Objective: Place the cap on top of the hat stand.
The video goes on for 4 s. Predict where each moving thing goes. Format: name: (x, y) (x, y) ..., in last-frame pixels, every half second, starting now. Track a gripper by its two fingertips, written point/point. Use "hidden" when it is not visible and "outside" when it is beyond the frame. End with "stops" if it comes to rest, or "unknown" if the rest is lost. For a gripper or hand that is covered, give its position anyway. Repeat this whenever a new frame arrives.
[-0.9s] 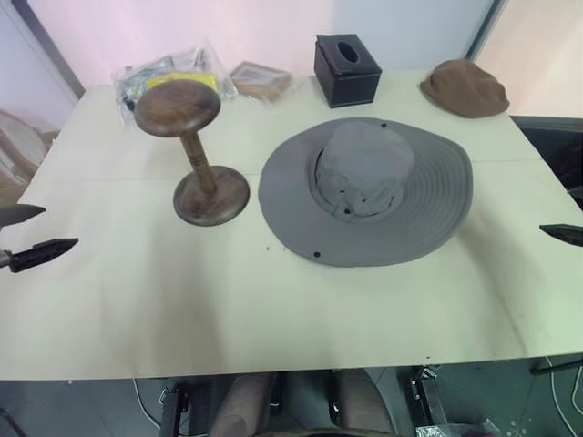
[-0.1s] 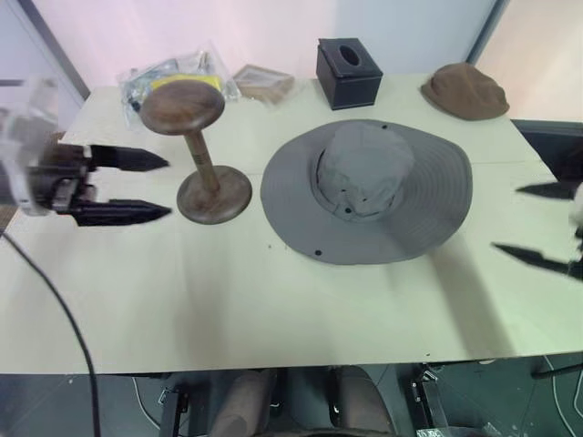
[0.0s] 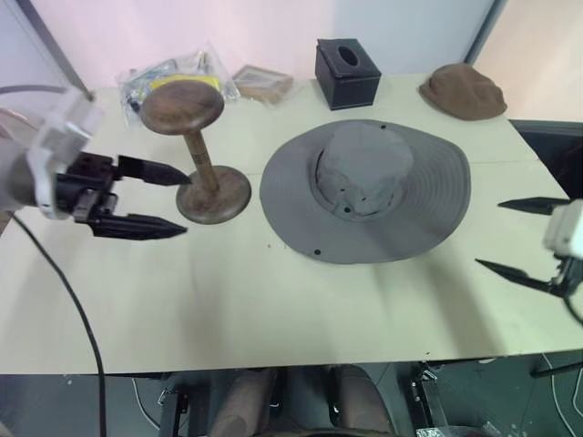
gray wide-brimmed hat: (366, 189) (366, 189) (366, 189) (367, 176) (373, 32) (265, 93) (157, 155) (158, 149) (162, 147)
left gripper: (192, 181)/(189, 229) (240, 190)/(225, 238) (248, 178)/(234, 224) (247, 177)/(234, 223) (138, 129)/(155, 168) outside outside outside outside
right gripper: (497, 205)/(475, 259) (433, 218)/(412, 263) (407, 212)/(401, 258) (391, 228)/(393, 234) (390, 46)/(393, 52) (313, 107)/(316, 112) (236, 168)/(239, 172) (244, 153)/(249, 179) (264, 154)/(269, 198)

